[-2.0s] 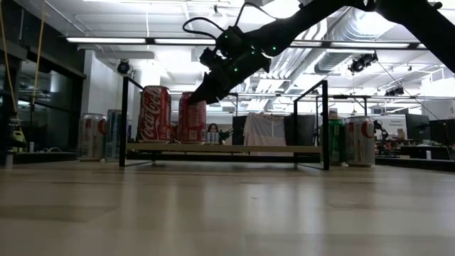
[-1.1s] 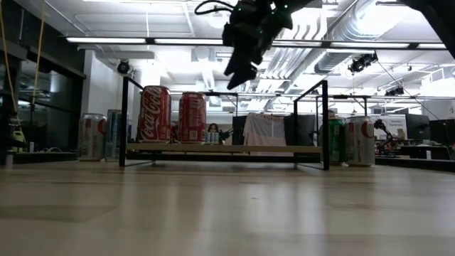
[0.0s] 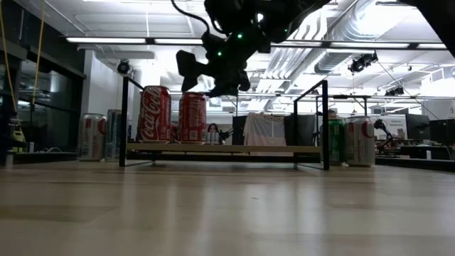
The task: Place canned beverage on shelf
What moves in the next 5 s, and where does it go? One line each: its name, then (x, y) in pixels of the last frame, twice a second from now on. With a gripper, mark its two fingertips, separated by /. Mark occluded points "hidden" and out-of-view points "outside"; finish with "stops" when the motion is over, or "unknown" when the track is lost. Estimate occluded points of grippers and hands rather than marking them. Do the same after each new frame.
red Coca-Cola can: (192, 118) (192, 118) (188, 118) (185, 119) (180, 119) (175, 119) stops
robot's right gripper: (183, 90)/(208, 96) (181, 100)/(205, 105) (177, 101)/(194, 107) (176, 100)/(186, 105) (165, 98)/(175, 103) (165, 100)/(176, 106) (163, 101)/(176, 106) (163, 101)/(176, 106) (161, 98)/(176, 105) (173, 72)/(186, 81) (200, 90)/(214, 99)

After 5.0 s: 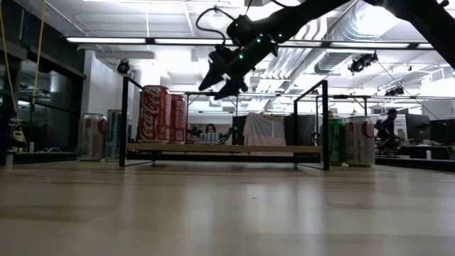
red Coca-Cola can: (173, 119) (173, 119) (173, 119) (170, 119) (168, 119) (168, 119) (166, 118) (161, 117) stops
robot's right gripper: (200, 90)/(214, 99) (199, 96)/(200, 97) (189, 106)/(189, 106) (183, 104)/(183, 104) (183, 98)/(183, 98) (174, 103)/(174, 103) (170, 107)/(170, 107) (174, 98)/(174, 98) (226, 58)/(226, 58) (273, 27)/(273, 27) outside

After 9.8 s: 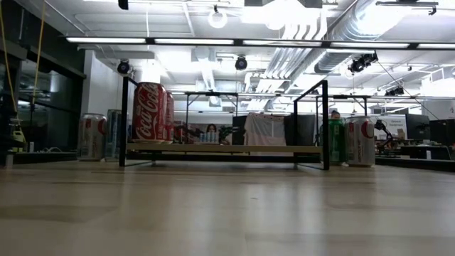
robot's right gripper: outside outside outside outside outside outside outside outside outside outside (433, 12)/(430, 29)

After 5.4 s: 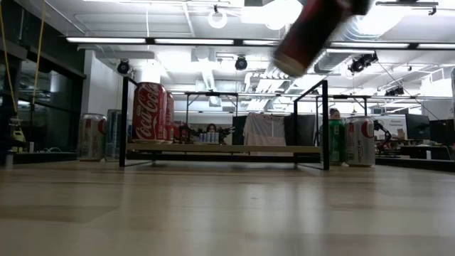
dark red and black soda can: (311, 33) (239, 13) (225, 7) (214, 2) (195, 1) (186, 1) (190, 1) (197, 10) (204, 41) (211, 72) (204, 62)
robot's left gripper: outside outside (221, 13)/outside (216, 11)/outside (188, 11)/outside outside outside outside outside outside outside
robot's right gripper: (317, 9)/(323, 33) outside/(258, 18) outside/(240, 1) outside/(241, 3) outside/(237, 7) outside outside outside (194, 21)/(214, 36) (196, 71)/(218, 77) (183, 83)/(198, 90)

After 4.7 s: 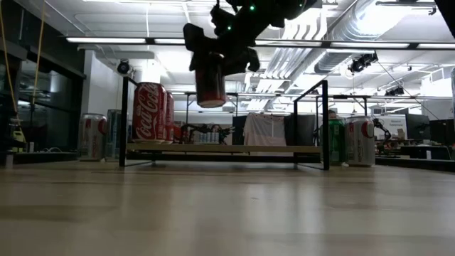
dark red and black soda can: (210, 80) (199, 45) (207, 22) (209, 55) (210, 88) (210, 115) (205, 117) (200, 118) stops
robot's right gripper: (191, 70)/(212, 76) (179, 54)/(182, 74) outside/(187, 9) (189, 64)/(209, 71) (203, 94)/(225, 97) (196, 105)/(219, 108) (195, 105)/(220, 108) (189, 89)/(212, 94) (195, 52)/(209, 67) (209, 36)/(213, 57) (207, 71)/(211, 82)

